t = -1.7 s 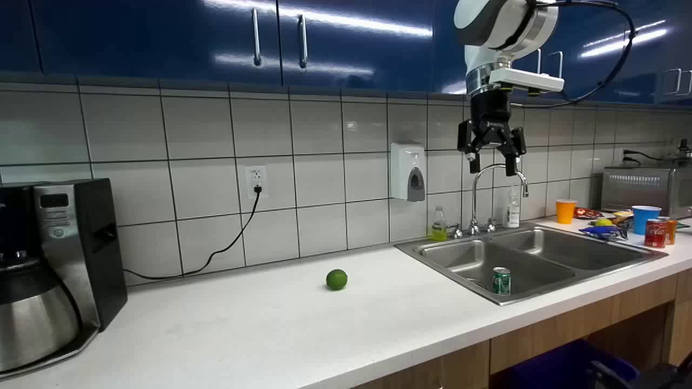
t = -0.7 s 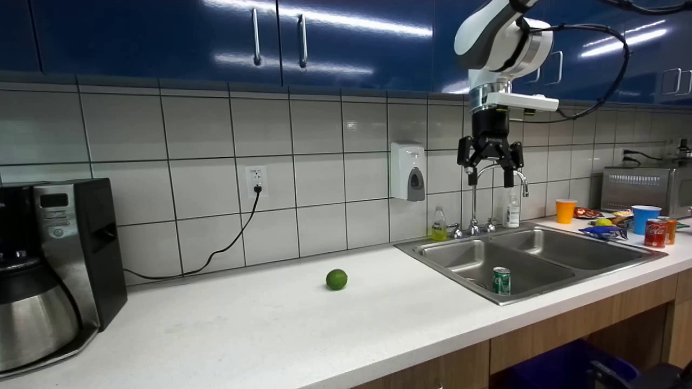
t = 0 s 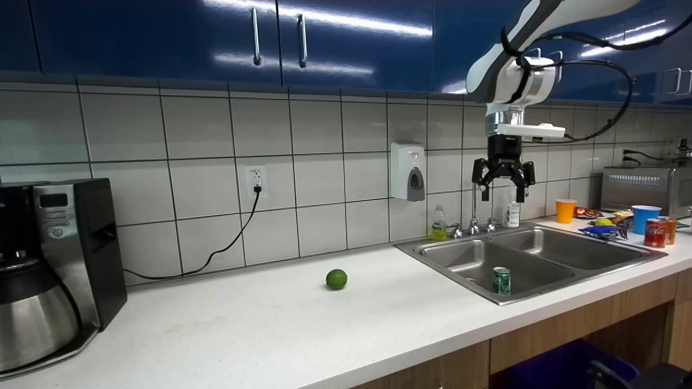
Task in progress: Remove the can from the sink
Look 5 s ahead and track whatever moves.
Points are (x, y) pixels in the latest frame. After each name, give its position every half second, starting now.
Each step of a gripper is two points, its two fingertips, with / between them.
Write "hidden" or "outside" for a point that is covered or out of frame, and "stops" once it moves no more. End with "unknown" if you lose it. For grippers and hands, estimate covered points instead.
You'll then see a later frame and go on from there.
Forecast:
gripper: (519, 202)/(488, 201) (525, 214)/(495, 214) (520, 229)/(492, 230) (517, 248)/(489, 249) (523, 260)/(496, 262) (524, 266)/(497, 267) (517, 270)/(491, 272) (516, 275)/(491, 277) (517, 278)/(492, 280) (516, 278)/(491, 280) (510, 279)/(494, 280)

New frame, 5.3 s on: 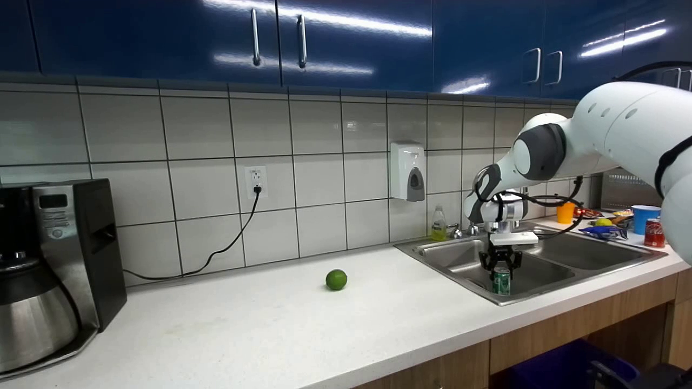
green soda can: (502, 283) (496, 272) (491, 261) (492, 251) (494, 248) (490, 240) (481, 240) (466, 248) (448, 259) (440, 270) (437, 279)
gripper: (510, 279)/(494, 280) (506, 274)/(491, 276) (499, 256)/(483, 258) (500, 244)/(484, 246) (503, 244)/(486, 244) (499, 234)/(481, 234) (493, 234)/(475, 234) (472, 240)/(455, 242) (454, 251)/(438, 253) (446, 263)/(430, 266) (445, 273)/(429, 276)

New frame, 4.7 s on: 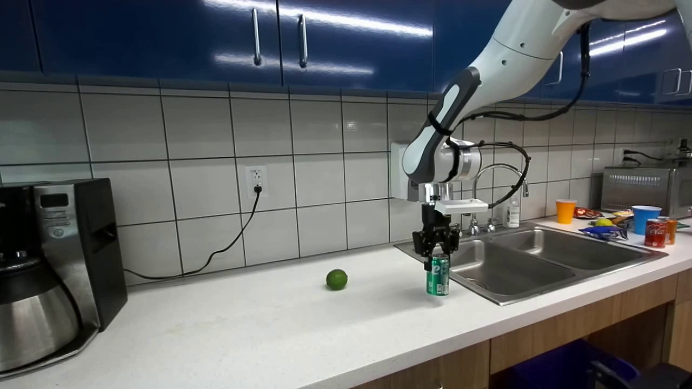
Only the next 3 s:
gripper: (445, 267)/(429, 270) (445, 274)/(429, 278) (447, 272)/(426, 277) (447, 264)/(423, 269) (447, 247)/(423, 251) (452, 237)/(428, 240) (463, 226)/(438, 229)

